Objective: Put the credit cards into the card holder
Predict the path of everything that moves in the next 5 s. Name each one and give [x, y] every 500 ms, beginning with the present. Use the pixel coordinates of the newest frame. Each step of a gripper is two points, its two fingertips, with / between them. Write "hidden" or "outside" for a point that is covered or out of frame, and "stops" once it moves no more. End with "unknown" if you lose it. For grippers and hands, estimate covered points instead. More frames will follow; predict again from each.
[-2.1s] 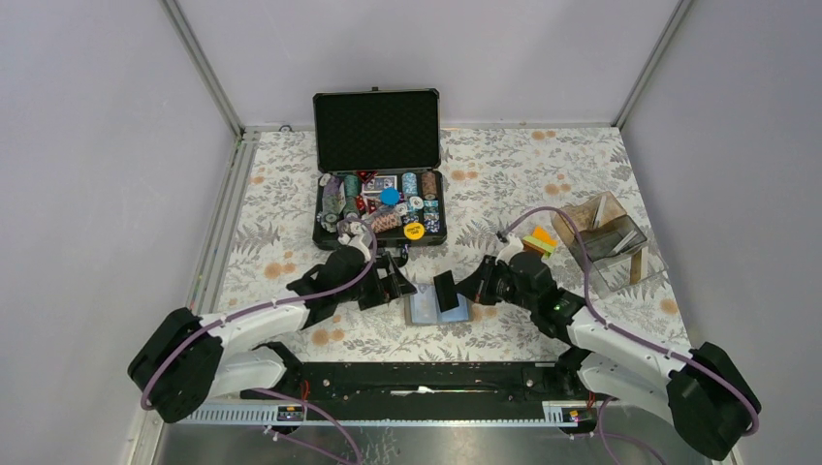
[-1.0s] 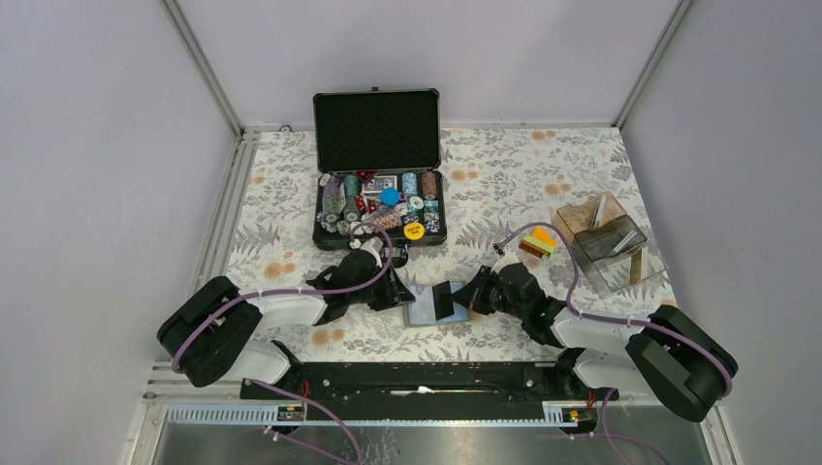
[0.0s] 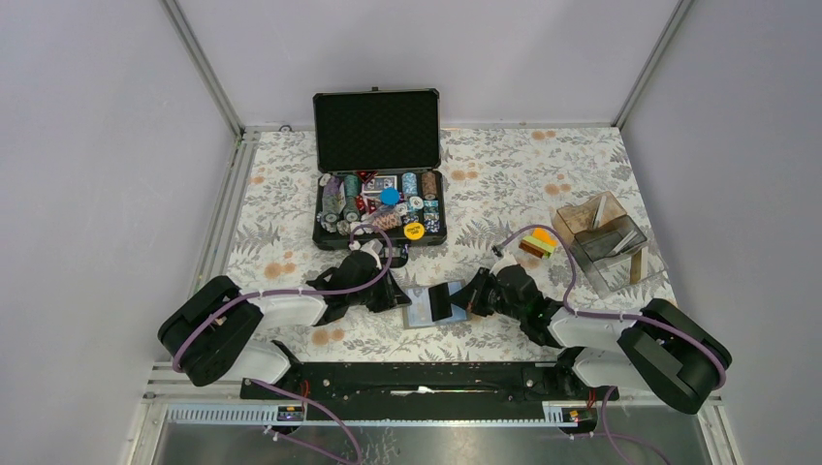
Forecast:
black credit card: [439, 302] [438, 305] [433, 306] [430, 307] [417, 307] stops
robot's left gripper: [406, 302]/[410, 300] [406, 302]/[410, 300] [406, 302]/[410, 300] [406, 302]/[412, 300] [405, 304]/[412, 301] [406, 306]/[412, 304] [384, 299]/[411, 291] [313, 240]/[348, 232] [272, 223]/[310, 212] [276, 216]/[316, 211] [279, 218]/[319, 214]
robot's right gripper: [449, 298]/[449, 298] [449, 302]/[449, 302] [443, 304]/[443, 304] [441, 305]/[441, 305] [429, 305]/[429, 305] [420, 307]/[426, 308] [427, 284]/[457, 282] [518, 225]/[553, 235] [592, 224]/[620, 241] [611, 230]/[635, 243] [633, 239]/[645, 249]

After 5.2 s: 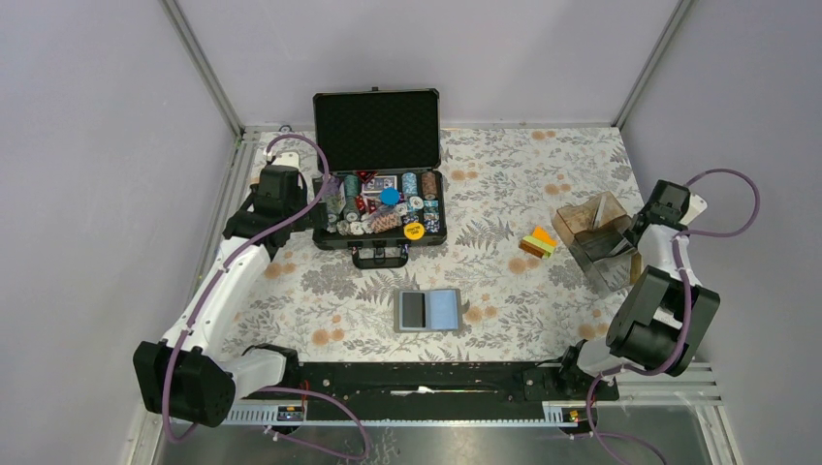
black credit card: [624, 241] [624, 241] [623, 242] [621, 243] [618, 243] [615, 243] [612, 242] [607, 242] stops
robot's right gripper: [637, 240]/[644, 246] [635, 237]/[639, 241] [625, 240]/[631, 246] [628, 242]/[632, 246] [631, 243]/[634, 247] [631, 241]/[634, 244] [626, 242]/[630, 246] [621, 242]/[630, 251] [620, 247]/[625, 252] [623, 242]/[626, 245] [623, 241]/[625, 243]

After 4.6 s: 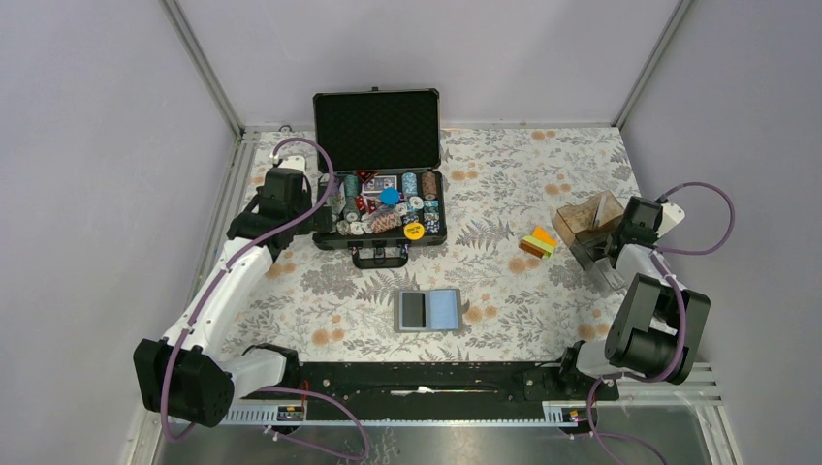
black credit card: [605, 240] [604, 239] [602, 238] [602, 237] [601, 237] [601, 235] [600, 234] [551, 233] [486, 231] [422, 230] [408, 262]
robot's left gripper: [285, 221]/[325, 218] [285, 221]/[325, 218] [285, 221]/[325, 218] [285, 221]/[325, 218] [285, 221]/[325, 218] [285, 220]/[325, 217] [289, 218]/[328, 214] [351, 227]/[377, 219] [407, 243]/[417, 237] [415, 233]/[415, 232] [406, 268]/[406, 268]
robot's right gripper: [623, 242]/[626, 244] [620, 242]/[624, 246] [618, 241]/[622, 246] [619, 239]/[624, 244] [622, 237]/[627, 242] [630, 239]/[630, 239] [647, 218]/[647, 218] [524, 204]/[524, 204] [438, 227]/[438, 227] [434, 227]/[434, 227] [447, 270]/[473, 269]

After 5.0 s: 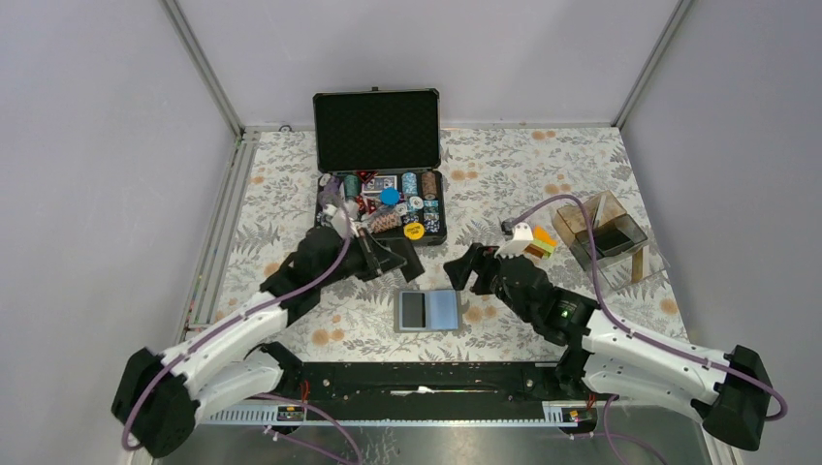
black credit card: [407, 259] [414, 299] [416, 306] [418, 309] [420, 311] stops
robot's left gripper: [406, 261]/[406, 261] [413, 301]/[413, 301] [421, 306]/[421, 306] [421, 309]/[421, 309] [420, 310]/[420, 310] [422, 310]/[422, 310] [427, 309]/[428, 309] [423, 309]/[429, 307] [405, 304]/[422, 302] [406, 311]/[421, 309] [418, 313]/[431, 311]
robot's right gripper: [445, 264]/[470, 263] [460, 300]/[480, 299] [471, 302]/[471, 302] stops

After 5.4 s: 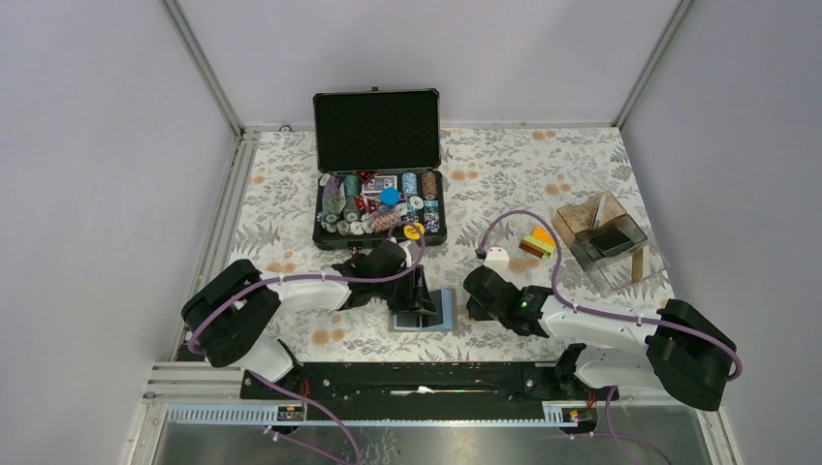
robot's left gripper: [424, 312]/[436, 310] [434, 310]/[445, 309] [418, 306]/[439, 304] [423, 307]/[444, 304] [427, 309]/[448, 305] [416, 300]/[444, 298] [380, 303]/[405, 299] [386, 308]/[403, 305] [388, 308]/[402, 305] stops
robot's right gripper: [470, 305]/[470, 305] [470, 305]/[470, 305] [470, 305]/[470, 305] [470, 305]/[471, 305] [471, 306]/[471, 306] [467, 300]/[483, 300] [447, 308]/[453, 306] [444, 310]/[449, 309] [447, 313]/[451, 312] [445, 312]/[448, 312] [439, 307]/[440, 307]

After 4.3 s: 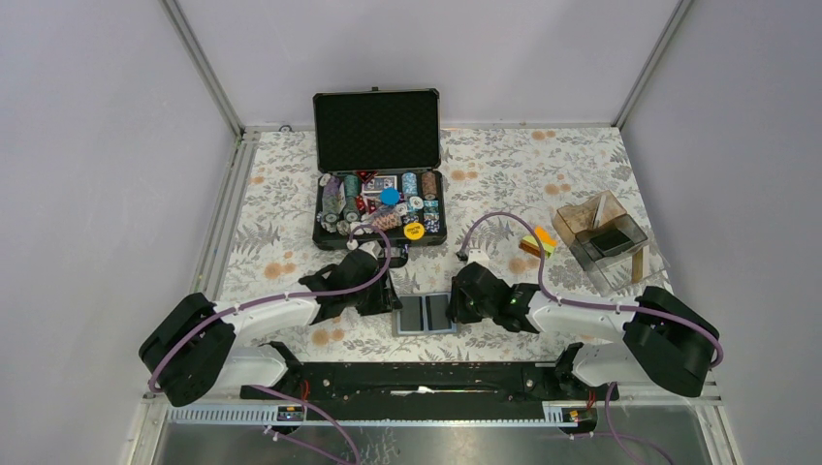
black credit card: [438, 312] [433, 311] [428, 311] [421, 312] [414, 313] stops
robot's left gripper: [389, 308]/[401, 306] [392, 309]/[397, 308] [392, 310]/[397, 309] [393, 310]/[397, 309] [376, 306]/[396, 302] [344, 265]/[377, 257] [304, 249]/[340, 241] [299, 251]/[335, 244] [299, 259]/[335, 253] stops
robot's right gripper: [448, 312]/[452, 312] [445, 311]/[447, 311] [433, 308]/[434, 308] [414, 304]/[420, 303] [408, 309]/[421, 307] [474, 240]/[510, 242] [581, 225]/[616, 240] [587, 243]/[616, 266] [590, 245]/[609, 263] [594, 253]/[602, 262] [591, 253]/[595, 258]

